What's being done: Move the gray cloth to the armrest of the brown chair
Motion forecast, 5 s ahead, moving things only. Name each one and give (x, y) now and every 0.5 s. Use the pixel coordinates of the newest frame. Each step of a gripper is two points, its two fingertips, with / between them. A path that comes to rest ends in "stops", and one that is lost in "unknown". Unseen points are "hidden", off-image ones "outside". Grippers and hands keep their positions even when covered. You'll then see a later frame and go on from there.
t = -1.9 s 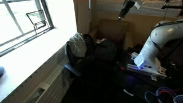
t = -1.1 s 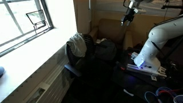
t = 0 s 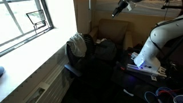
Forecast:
gripper: (116, 15)/(112, 18) (111, 18)/(107, 21) (93, 29)/(91, 32) (88, 34)/(86, 36) (87, 53)/(84, 56) (94, 55)/(91, 59) (89, 48)/(85, 52) (86, 43)/(82, 48) (84, 43)/(79, 47) (82, 47)/(79, 49) (85, 44)/(85, 44)

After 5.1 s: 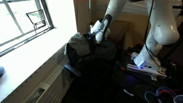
gray cloth: (79, 44) (78, 45) (78, 45) (78, 45) (78, 45) (78, 46) (80, 44) (84, 41) (92, 38) (99, 37) (106, 37)
gripper: (87, 41)/(87, 41) (93, 20)/(93, 20) (86, 33)/(84, 35) (87, 36)/(84, 40) (84, 39)/(80, 42) (82, 43)/(79, 45) (80, 46)/(80, 47) (88, 33)/(87, 33) (91, 25)/(90, 25) (100, 24)/(100, 24) (110, 28)/(110, 28)

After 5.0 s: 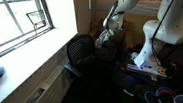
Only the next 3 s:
gray cloth: (106, 37) (111, 34) (122, 37) (125, 33) (129, 29) (131, 27) (128, 36)
gripper: (110, 28)/(110, 28) (118, 27)/(118, 27) (126, 29)/(126, 29) (133, 22)/(133, 22) (134, 21)/(134, 21) (137, 13)/(136, 13) (137, 14)/(136, 12)

